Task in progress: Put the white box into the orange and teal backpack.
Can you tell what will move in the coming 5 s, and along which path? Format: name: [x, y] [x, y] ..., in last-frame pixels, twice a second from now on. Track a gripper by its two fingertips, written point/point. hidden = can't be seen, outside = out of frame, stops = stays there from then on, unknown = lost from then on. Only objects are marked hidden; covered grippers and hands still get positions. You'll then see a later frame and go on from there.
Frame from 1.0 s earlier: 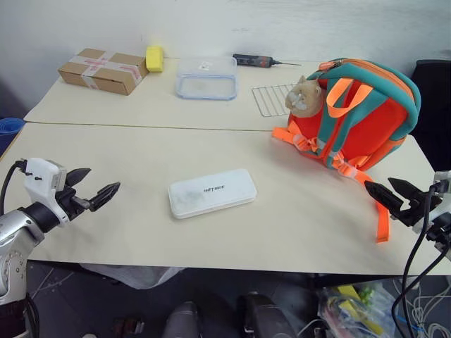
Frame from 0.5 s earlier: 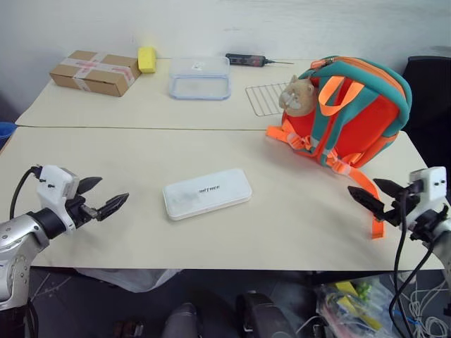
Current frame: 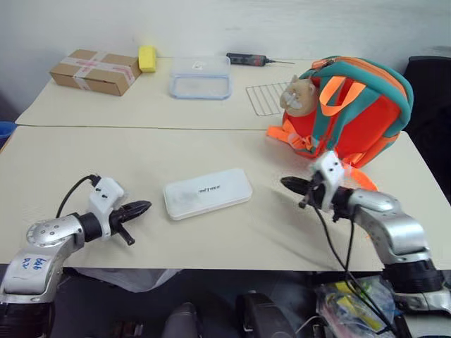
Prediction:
white plastic box: [208, 194] [213, 194] [219, 195] [222, 195] [223, 194] [225, 182] [221, 156] [205, 128] [180, 115] [177, 102] [207, 117]
orange and teal backpack: [350, 112] [350, 112] [351, 112] [352, 112] [352, 112] [352, 112] [351, 112] [348, 110] [340, 113] [327, 137] [322, 160]
beige plush keychain: [299, 97] [300, 97] [301, 97] [301, 97] [301, 97] [301, 97] [300, 97] [297, 94] [286, 98] [273, 134] [271, 158]
left gripper: [151, 204]/[150, 202] [164, 200]/[162, 200] [172, 190]/[170, 190] [181, 180]/[174, 185] [199, 189]/[189, 194] [209, 182]/[202, 188] [200, 161]/[193, 166] [184, 138]/[178, 144] [166, 127]/[161, 134] [161, 115]/[156, 122] [186, 132]/[180, 130]
right gripper: [280, 181]/[283, 179] [272, 187]/[274, 185] [269, 193]/[271, 191] [268, 195]/[270, 193] [267, 194]/[269, 191] [284, 192]/[291, 188] [316, 175]/[329, 170] [302, 130]/[310, 128] [289, 137]/[297, 135] [292, 176]/[301, 172] [305, 206]/[313, 200]

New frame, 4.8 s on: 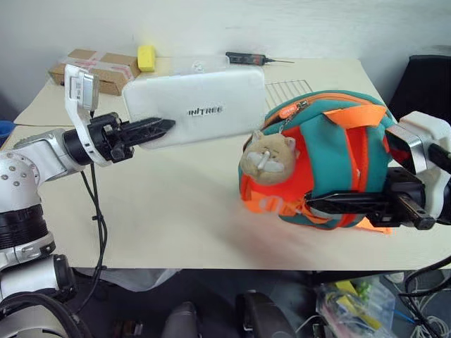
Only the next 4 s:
white plastic box: [195, 107] [224, 133] [230, 151] hidden hidden hidden hidden hidden hidden
orange and teal backpack: [319, 158] [326, 164] [322, 163] [314, 165] [311, 164] [310, 163] [309, 162] [305, 167] [307, 168]
beige plush keychain: [268, 158] [275, 158] [276, 184] [250, 175] [238, 160] [231, 145] [223, 130] [210, 160] [214, 196]
left gripper: [175, 123]/[169, 128] [202, 147]/[195, 133] [206, 160]/[204, 141] [261, 157]/[261, 139] [257, 150]/[256, 133] [240, 143]/[235, 126] [223, 135]/[215, 118] [194, 166]/[188, 143] [178, 203]/[171, 175]
right gripper: [307, 203]/[315, 196] [302, 211]/[310, 206] [296, 210]/[303, 206] [281, 209]/[287, 206] [278, 207]/[285, 204] [279, 205]/[286, 202] [280, 202]/[287, 199] [318, 207]/[325, 195] [363, 211]/[372, 187]

